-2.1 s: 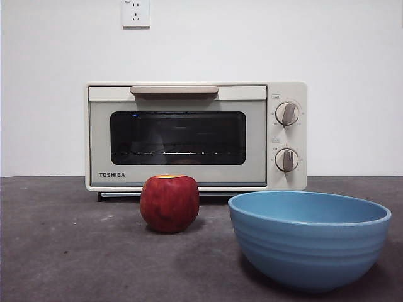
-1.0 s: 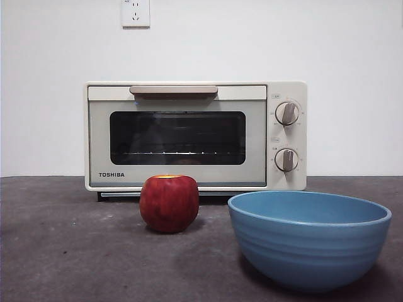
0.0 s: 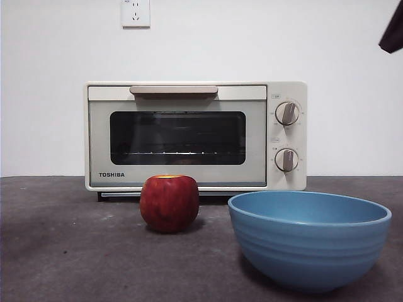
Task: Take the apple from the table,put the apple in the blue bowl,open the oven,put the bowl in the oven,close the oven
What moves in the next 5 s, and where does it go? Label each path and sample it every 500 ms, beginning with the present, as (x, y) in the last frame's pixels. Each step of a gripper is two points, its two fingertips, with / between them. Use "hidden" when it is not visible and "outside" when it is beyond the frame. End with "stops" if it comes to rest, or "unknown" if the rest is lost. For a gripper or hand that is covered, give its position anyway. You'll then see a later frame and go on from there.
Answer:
red apple: (169, 204) (169, 204) (169, 204) (169, 204) (172, 198) (200, 148) (264, 83) (299, 199) (295, 230) stops
left gripper: outside outside outside outside outside outside outside outside outside (54, 28)/(58, 24) (130, 56)/(134, 53)
right gripper: (359, 0)/(384, 49) (297, 47)/(344, 92) (156, 99)/(213, 124) (138, 179)/(195, 181) (141, 204)/(197, 197) (171, 157)/(225, 151) (231, 92)/(295, 90) (261, 208)/(330, 197) (265, 199)/(327, 189) (323, 115)/(366, 106) (391, 149)/(402, 144)

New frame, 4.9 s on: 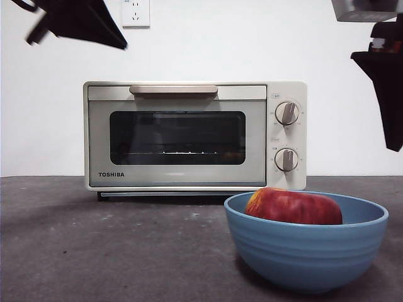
red apple: (294, 228) (294, 228) (294, 228) (294, 228) (294, 228) (294, 228) (297, 228) (294, 207) (232, 118) (196, 119) (195, 127)
blue bowl: (307, 241) (307, 241) (307, 241) (307, 241) (307, 241) (307, 241) (309, 241) (301, 220) (226, 130) (191, 129) (189, 136)
oven door with glass window: (178, 135) (178, 135) (176, 141) (170, 179) (167, 197) stops
left gripper: (123, 48)/(127, 45) (156, 87)/(160, 84) (161, 87)/(165, 84) (151, 77)/(155, 74) (99, 5)/(103, 4) (9, 42)/(16, 36) outside outside outside outside outside
right gripper: (394, 150)/(402, 145) (380, 147)/(402, 143) (381, 146)/(402, 143) (378, 138)/(402, 139) (363, 163)/(402, 174) (345, 182)/(392, 194) (347, 227)/(379, 229) (342, 215)/(353, 218) (269, 128)/(275, 131) (225, 130)/(229, 135) (220, 138)/(223, 143)

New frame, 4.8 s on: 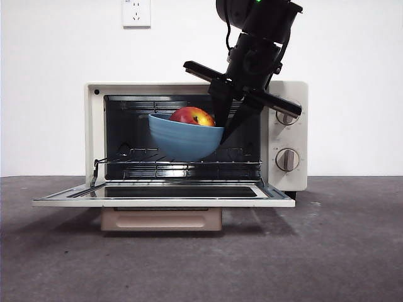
red apple: (191, 128) (199, 126) (188, 131) (181, 133) (181, 133) (181, 133) (181, 133) (181, 133) (181, 133) (183, 132) (184, 125)
blue bowl: (186, 137) (192, 135) (188, 136) (185, 137) (185, 137) (185, 137) (185, 137) (185, 137) (186, 137) (187, 136) (189, 129)
oven door with glass window: (167, 197) (167, 197) (167, 197) (167, 197) (167, 197) (167, 197) (167, 197) (167, 197) (168, 196) (169, 193) (173, 163)
left gripper: outside outside outside outside outside (15, 44)/(19, 39) (38, 85)/(43, 79) (46, 147)/(49, 142) (55, 189)/(59, 184) (66, 216)/(69, 211) (79, 185)/(82, 181)
right gripper: (217, 138)/(221, 143) (222, 136)/(226, 142) (216, 131)/(223, 140) (212, 124)/(222, 134) (216, 109)/(229, 116) (238, 64)/(253, 69) outside (360, 25)/(375, 30) outside outside outside

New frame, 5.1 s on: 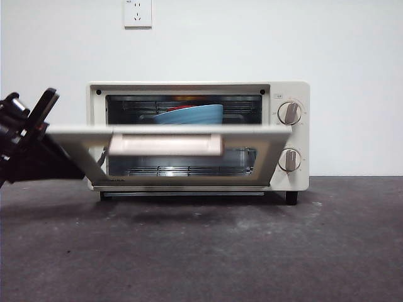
oven door with glass window: (174, 155) (178, 135) stops
left gripper: (82, 178)/(84, 174) (99, 130)/(101, 127) (63, 79)/(66, 74) (40, 47)/(44, 42) outside outside outside outside outside outside outside

